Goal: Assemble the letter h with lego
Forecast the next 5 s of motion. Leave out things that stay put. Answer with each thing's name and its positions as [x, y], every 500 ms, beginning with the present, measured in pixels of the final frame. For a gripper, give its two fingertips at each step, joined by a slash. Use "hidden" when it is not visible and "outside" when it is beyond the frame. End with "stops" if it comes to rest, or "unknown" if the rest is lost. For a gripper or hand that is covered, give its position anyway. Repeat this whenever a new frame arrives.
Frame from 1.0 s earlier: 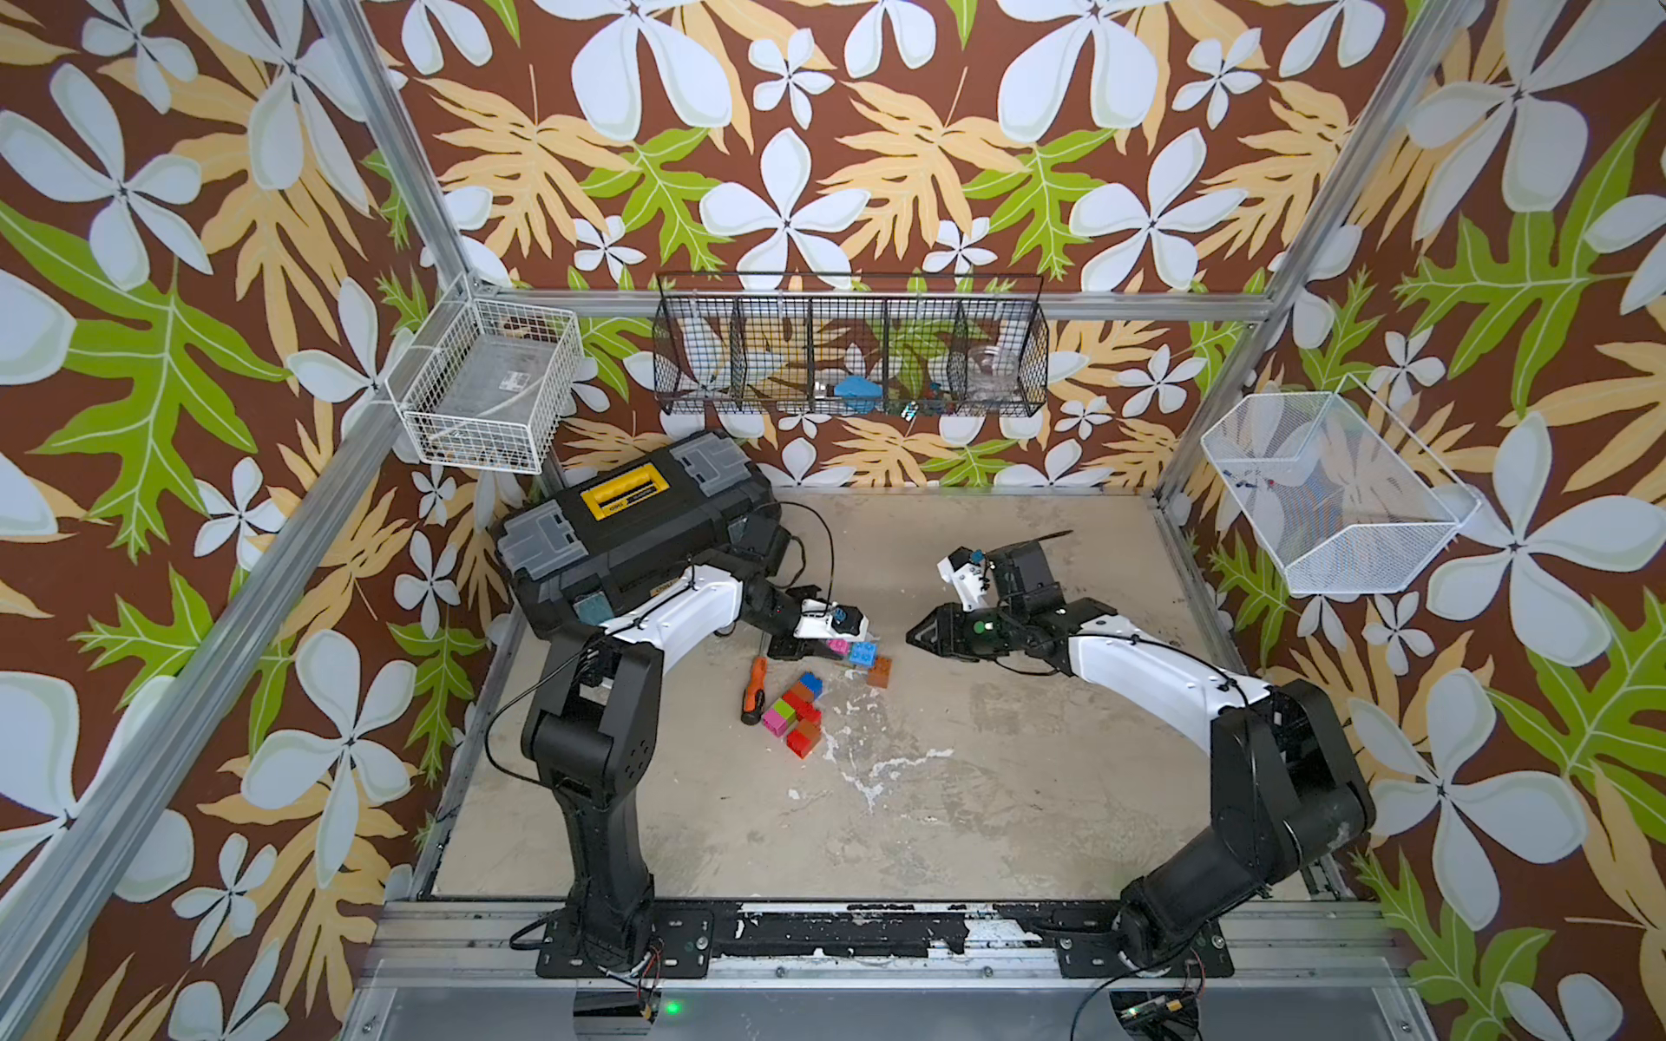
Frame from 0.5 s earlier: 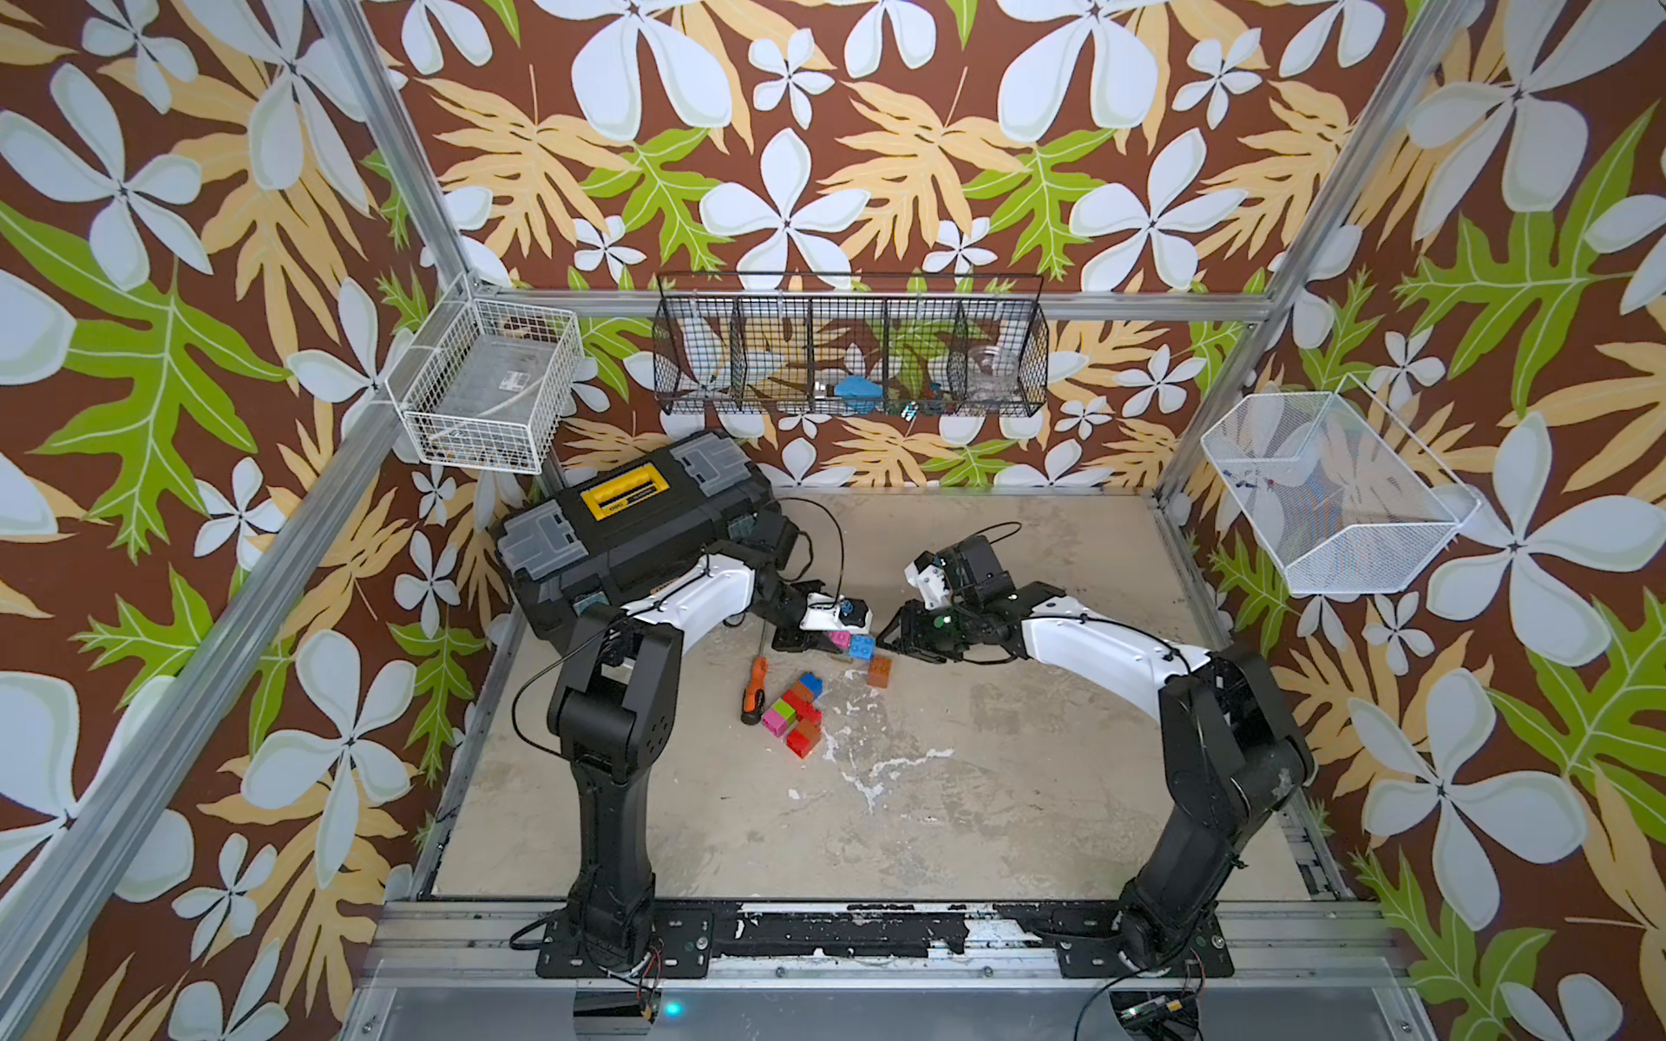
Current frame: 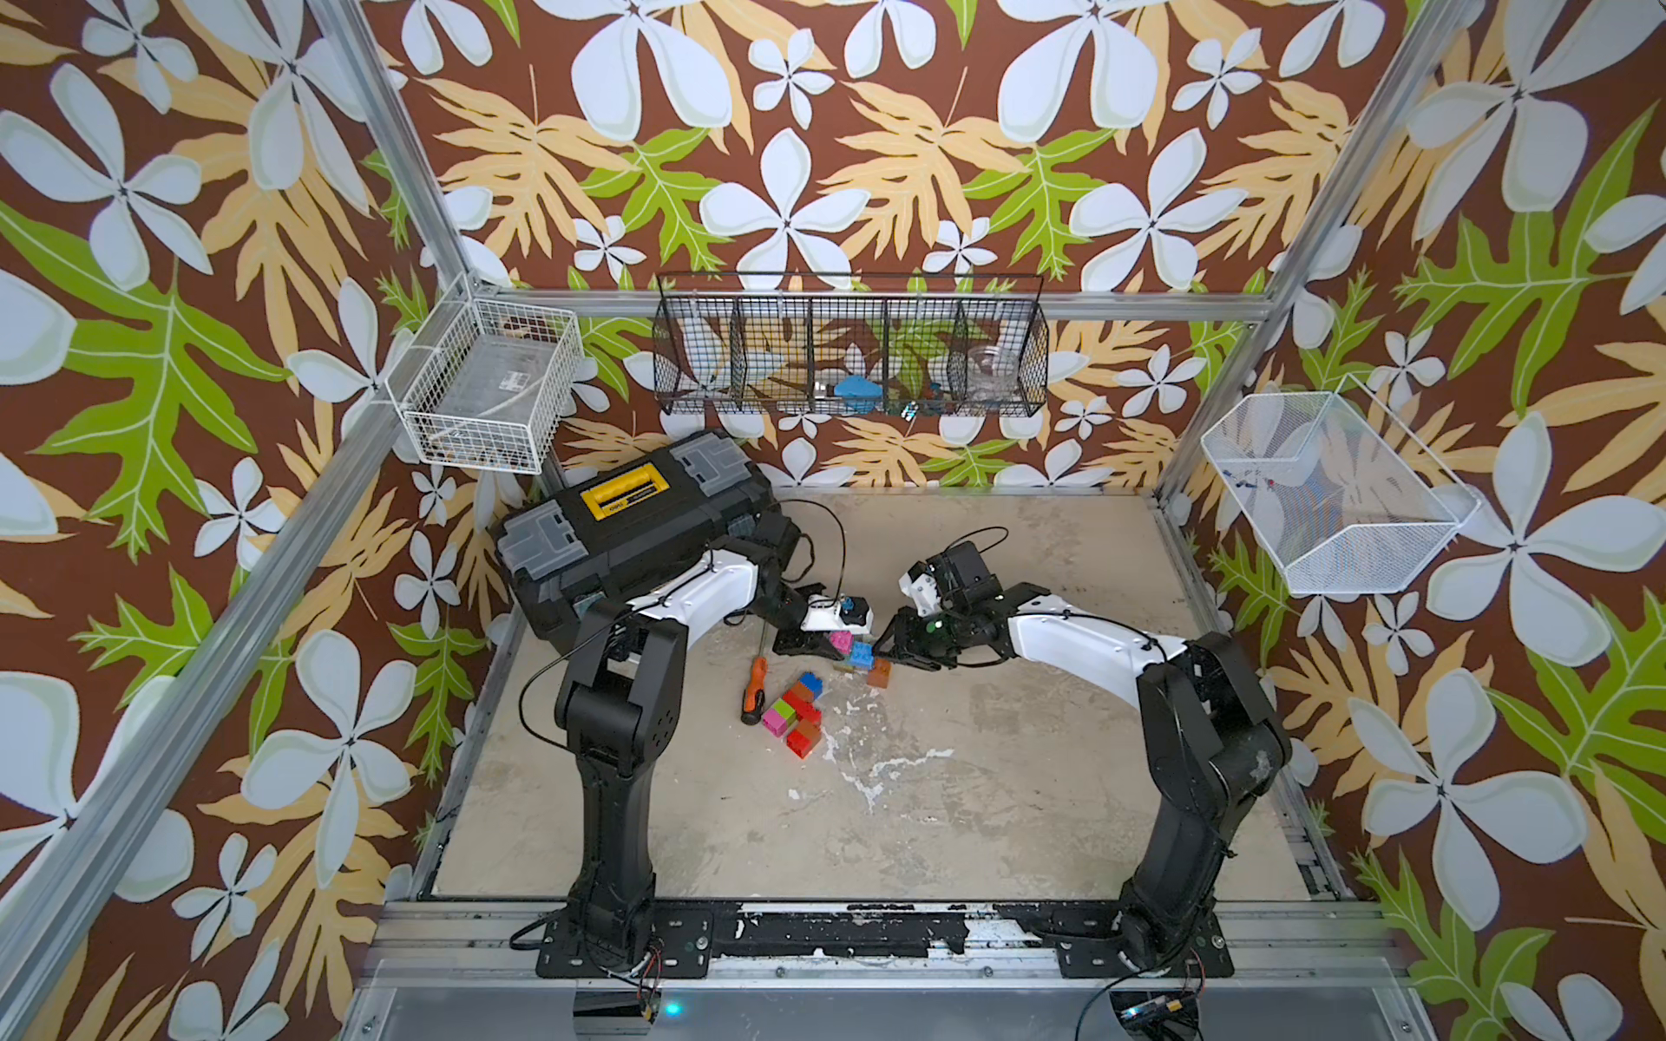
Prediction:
multicolored lego h assembly: [856, 656] [859, 658] [861, 661] [862, 661] [864, 658] [867, 658] [877, 664] [877, 693] stops
robot's left gripper: [846, 638]/[841, 657] [850, 641]/[845, 661] [853, 645]/[848, 665] [853, 644]/[848, 663] [855, 645]/[852, 664] [855, 648]/[853, 668] [867, 651]/[864, 671] [867, 682]/[863, 702] [870, 688]/[867, 709] [869, 660]/[859, 721] [810, 635]/[807, 698]
robot's right gripper: [873, 652]/[888, 657] [872, 656]/[884, 660] [872, 659]/[881, 663] [873, 658]/[880, 660] [876, 658]/[881, 659] [876, 652]/[884, 654] [931, 632]/[950, 629] [920, 702]/[938, 655] [885, 723]/[890, 678] [896, 726]/[901, 683] [889, 714]/[892, 684]

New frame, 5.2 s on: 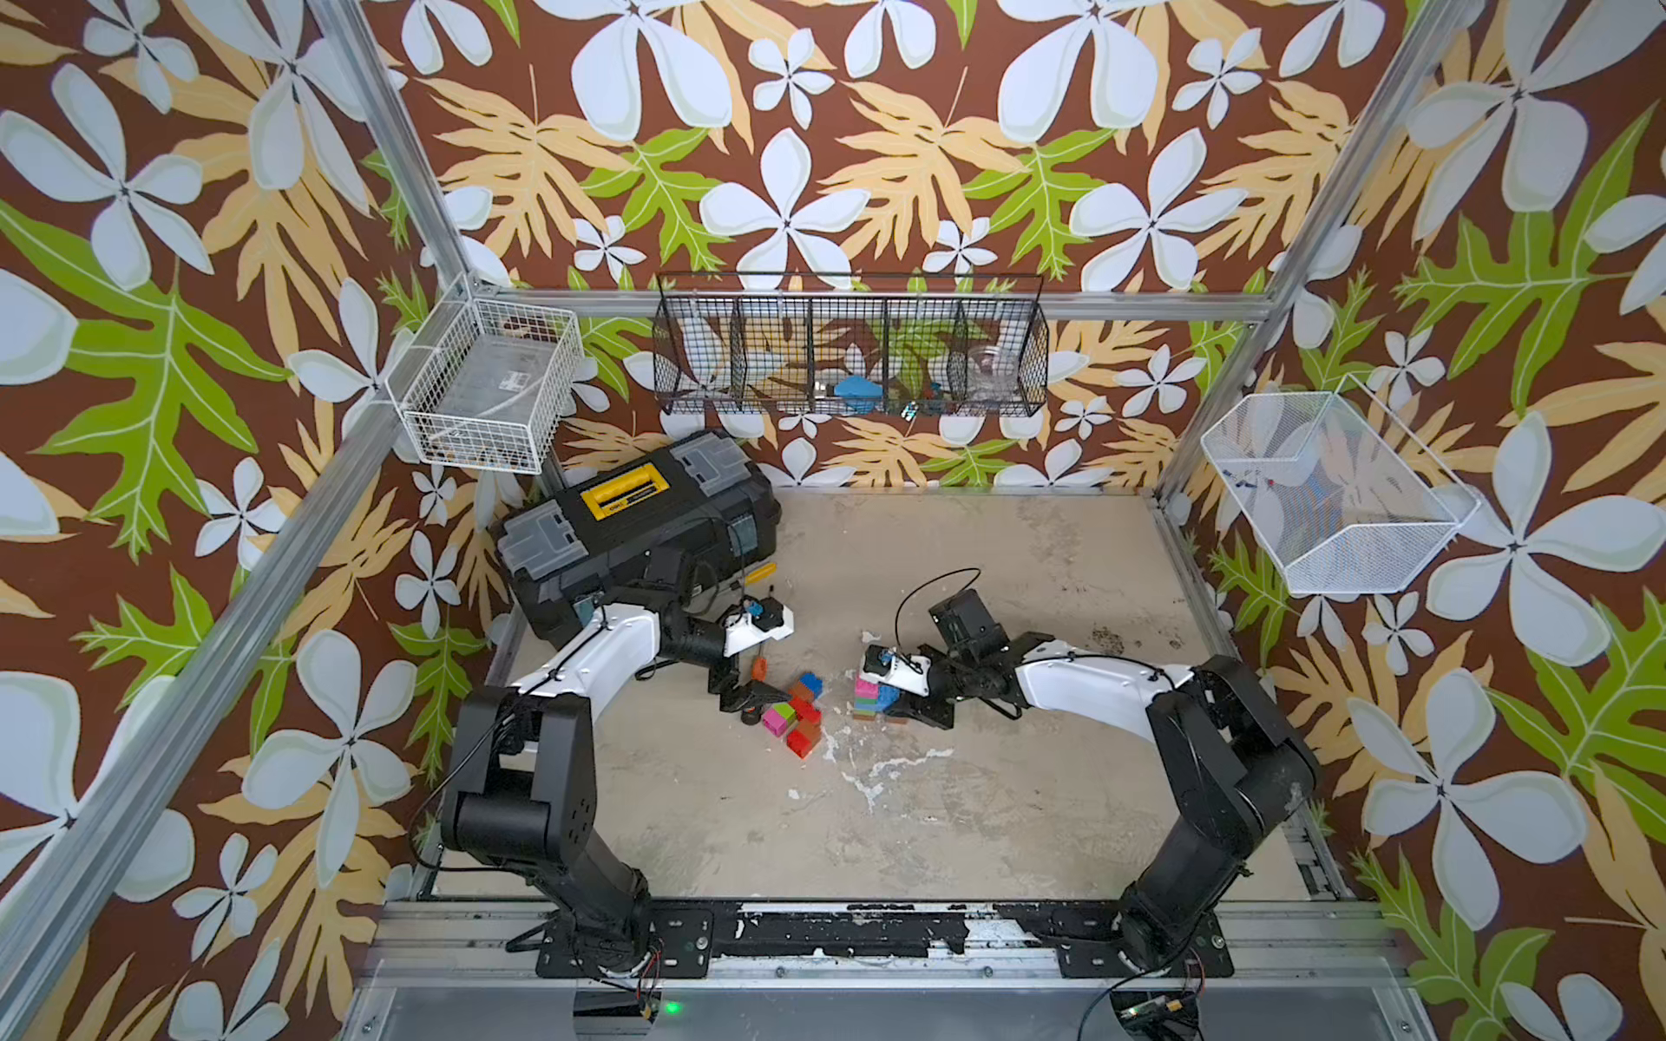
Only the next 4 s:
multicolored lego h assembly: [872, 703] [878, 732] stops
robot's left gripper: [789, 635]/[790, 697] [774, 641]/[780, 704] [776, 648]/[781, 711] [775, 655]/[780, 718] [717, 654]/[756, 694] [659, 653]/[719, 665] [649, 632]/[711, 642] stops
robot's right gripper: [887, 713]/[889, 692] [898, 749]/[897, 731] [896, 770]/[894, 754] [901, 750]/[902, 725] [920, 688]/[947, 633] [1047, 654]/[1117, 652] [1071, 637]/[1140, 644] stops

